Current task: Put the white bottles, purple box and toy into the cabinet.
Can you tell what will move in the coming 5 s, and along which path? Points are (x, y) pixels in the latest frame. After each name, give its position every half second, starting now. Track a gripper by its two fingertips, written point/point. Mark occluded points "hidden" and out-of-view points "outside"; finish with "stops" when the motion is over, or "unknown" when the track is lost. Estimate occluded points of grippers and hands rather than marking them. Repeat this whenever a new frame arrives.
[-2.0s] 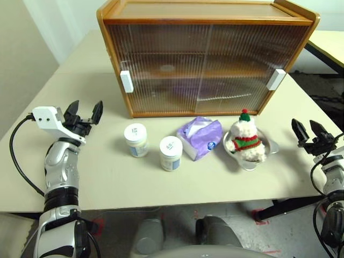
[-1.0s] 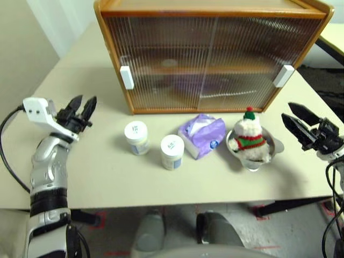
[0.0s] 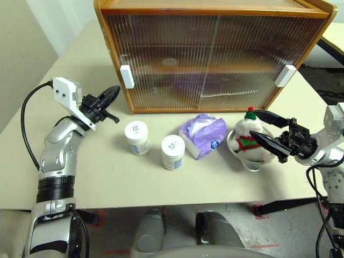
ribbed glass sliding door: (166, 62) (166, 64) (171, 64) (183, 65) (188, 65) (209, 65) (230, 65) (233, 65) (230, 65) (227, 66) (231, 66)
white bottle with blue label: (138, 138) (139, 139) (140, 138) (139, 137) (139, 137) (139, 138) (138, 138) (136, 139) stops
white bottle with blue label: (173, 153) (173, 153) (174, 152) (173, 150) (173, 151) (172, 151) (172, 151) (170, 151) stops
purple tissue pack: (203, 135) (202, 136) (203, 136) (202, 135) (201, 135) (201, 135) (200, 135) (198, 135) stops
left gripper: (118, 86)/(120, 87) (123, 80)/(124, 82) (130, 78)/(132, 80) (140, 76)/(142, 78) (139, 76)/(141, 77) (162, 77)/(163, 79) (184, 79)/(186, 81) (167, 77)/(174, 80) (124, 71)/(142, 78) (106, 115)/(123, 126) (116, 136)/(129, 155)
right gripper: (249, 131)/(253, 111) (249, 128)/(252, 108) (248, 128)/(253, 108) (248, 129)/(253, 109) (247, 129)/(252, 109) (247, 126)/(252, 107) (247, 124)/(253, 105) stops

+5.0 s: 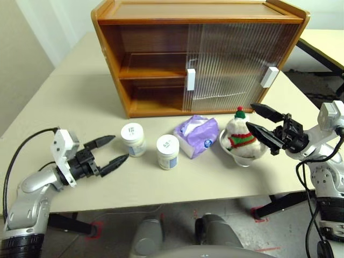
white bottle with blue label: (134, 140) (134, 140) (135, 140) (136, 137) (145, 109) (154, 102) (153, 98) (155, 95) (157, 94) (159, 94) (160, 94)
left gripper: (116, 136)/(129, 155) (126, 142)/(140, 159) (134, 137)/(149, 151) (134, 135)/(149, 147) (142, 108)/(157, 119) (149, 102)/(164, 111) (148, 100)/(163, 107) (151, 97)/(165, 103) (152, 96)/(166, 102) (154, 96)/(168, 102) (151, 96)/(172, 103)
right gripper: (246, 122)/(250, 104) (246, 123)/(250, 104) (246, 124)/(250, 105) (246, 124)/(250, 105) (245, 124)/(250, 105) (243, 123)/(248, 105) (243, 122)/(248, 104) (245, 122)/(250, 104) (243, 126)/(247, 107) (241, 128)/(246, 109) (240, 128)/(244, 110)

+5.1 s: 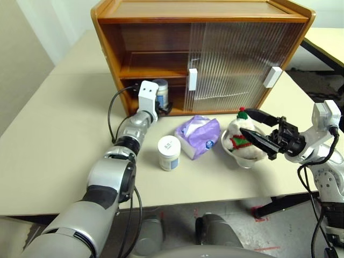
ribbed glass sliding door: (233, 65) (234, 66) (235, 66) (236, 66) (239, 67) (242, 68) (247, 68) (253, 69) (244, 67) (239, 66) (238, 66)
white bottle with blue label: (160, 94) (161, 94) (161, 94) (162, 94) (165, 93) (168, 93) (175, 92) (181, 91) (179, 90) stops
white bottle with blue label: (169, 153) (170, 153) (170, 153) (171, 152) (173, 152) (175, 150) (178, 150) (181, 149) (176, 150) (173, 151) (173, 151)
purple tissue pack: (197, 137) (198, 137) (199, 137) (199, 137) (201, 136) (203, 136) (207, 136) (210, 137) (205, 136) (202, 135) (200, 135)
left gripper: (150, 96)/(173, 103) (147, 99)/(169, 106) (147, 103)/(163, 107) (150, 102)/(155, 103) (150, 98)/(153, 99) (153, 98)/(156, 99) (163, 97)/(165, 98) (173, 96)/(175, 97) (173, 97)/(175, 98) (169, 95)/(171, 96) (170, 90)/(173, 91)
right gripper: (240, 128)/(244, 110) (235, 127)/(238, 110) (234, 128)/(237, 110) (232, 129)/(236, 111) (231, 130)/(235, 112) (231, 131)/(235, 113) (231, 131)/(235, 113) (231, 131)/(235, 112) (231, 131)/(235, 113) (231, 131)/(235, 113) (232, 134)/(236, 114)

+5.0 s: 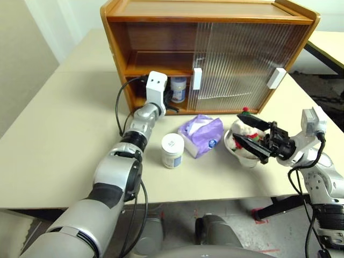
ribbed glass sliding door: (238, 66) (231, 65) (229, 65) (229, 66) (226, 66) (226, 66) (231, 66) stops
white bottle with blue label: (173, 151) (168, 151) (167, 151) (168, 151) (165, 151) (162, 138) (159, 105) (154, 98) (154, 95) stops
purple tissue pack: (200, 135) (196, 134) (195, 134) (195, 135) (193, 136) (193, 136) (196, 136) stops
left gripper: (170, 90)/(173, 91) (164, 96)/(167, 97) (153, 122)/(156, 134) (152, 150)/(154, 177) (168, 148)/(173, 170) (165, 137)/(173, 151) (156, 106)/(170, 113) (149, 98)/(164, 104) (149, 96)/(164, 101) (146, 96)/(164, 101) (142, 96)/(164, 101)

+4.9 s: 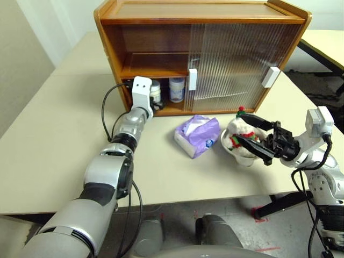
purple tissue pack: (197, 136) (198, 136) (200, 136) (200, 136) (196, 136) (189, 133) (169, 113) (155, 65) (161, 61) (161, 62) (164, 62)
left gripper: (142, 95)/(164, 101) (143, 97)/(166, 102) (146, 102)/(167, 108) (154, 113)/(172, 119) (171, 125)/(182, 130) (176, 131)/(180, 133) (153, 115)/(156, 116) (138, 68)/(141, 68) (150, 49)/(153, 51) (122, 51)/(147, 52) (155, 75)/(157, 76)
right gripper: (235, 135)/(239, 115) (233, 133)/(237, 113) (231, 134)/(234, 114) (231, 135)/(234, 115) (231, 137)/(234, 117) (230, 138)/(234, 118) (230, 137)/(234, 116) (228, 135)/(232, 116) (227, 138)/(231, 118) (225, 138)/(229, 117) (225, 138)/(228, 117)

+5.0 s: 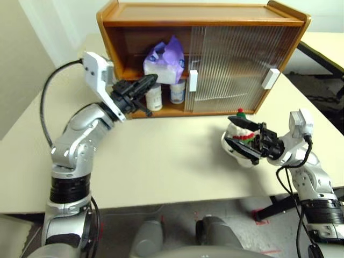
ribbed glass sliding door: (234, 68) (234, 67) (233, 67) (228, 67) (230, 67) (227, 66) stops
white bottle with blue label: (177, 90) (178, 89) (177, 89) (173, 90) (174, 90) (172, 90) stops
white bottle with blue label: (154, 96) (154, 96) (153, 96) (149, 97) (150, 96) (148, 97) stops
purple tissue pack: (164, 62) (166, 58) (167, 52) (166, 54) (167, 53) (165, 53) stops
left gripper: (155, 75)/(157, 76) (158, 66)/(161, 67) (153, 55)/(155, 56) (149, 65)/(164, 73) (189, 77)/(191, 79) (189, 77)/(192, 78) (189, 76)/(192, 77) (183, 77)/(185, 78) (190, 79)/(192, 81) (207, 81)/(209, 83) (206, 82)/(208, 84)
right gripper: (225, 138)/(228, 117) (226, 139)/(230, 119) (227, 138)/(232, 118) (230, 137)/(234, 117) (231, 135)/(236, 117) (232, 136)/(237, 117) (233, 137)/(237, 118) (233, 138)/(238, 118) (234, 139)/(238, 119) stops

